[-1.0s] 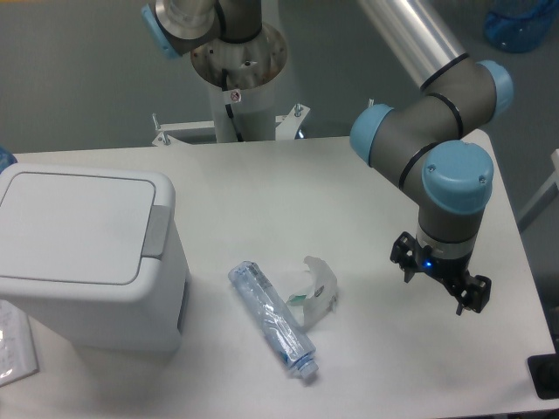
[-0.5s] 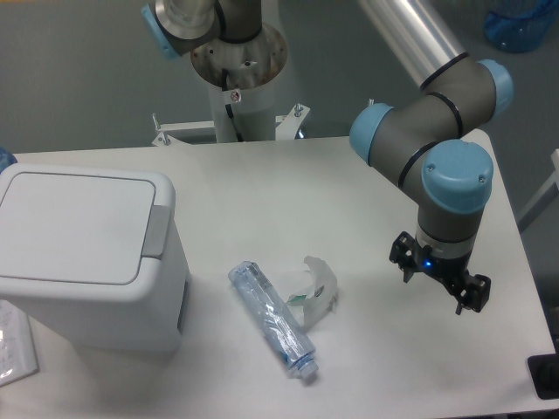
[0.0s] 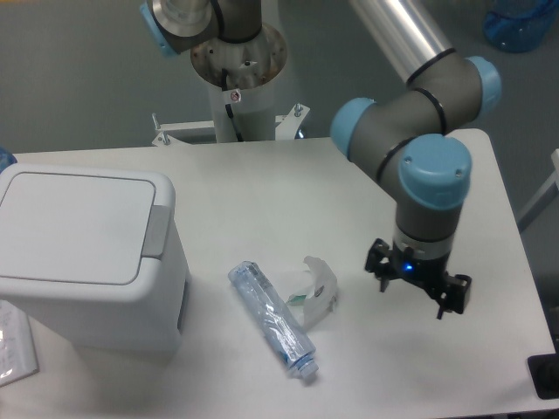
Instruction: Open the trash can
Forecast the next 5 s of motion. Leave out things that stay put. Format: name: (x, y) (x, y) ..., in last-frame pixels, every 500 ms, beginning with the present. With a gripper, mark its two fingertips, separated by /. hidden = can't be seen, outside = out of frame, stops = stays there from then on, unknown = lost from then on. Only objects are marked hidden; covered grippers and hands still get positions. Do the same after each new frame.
white trash can lid: (74, 227) (74, 227) (74, 227) (74, 227) (74, 227) (74, 227) (74, 227) (53, 218) (27, 207) (9, 199) (9, 199)
gripper: (441, 312)/(389, 287) (366, 307)/(304, 291) (259, 275)/(190, 258) (217, 253)/(151, 235) (222, 255)/(158, 238) (226, 255)/(161, 238) (225, 255)/(161, 239) (225, 256)/(162, 240) (228, 255)/(164, 240) (297, 262)/(231, 253) (373, 300)/(309, 297)

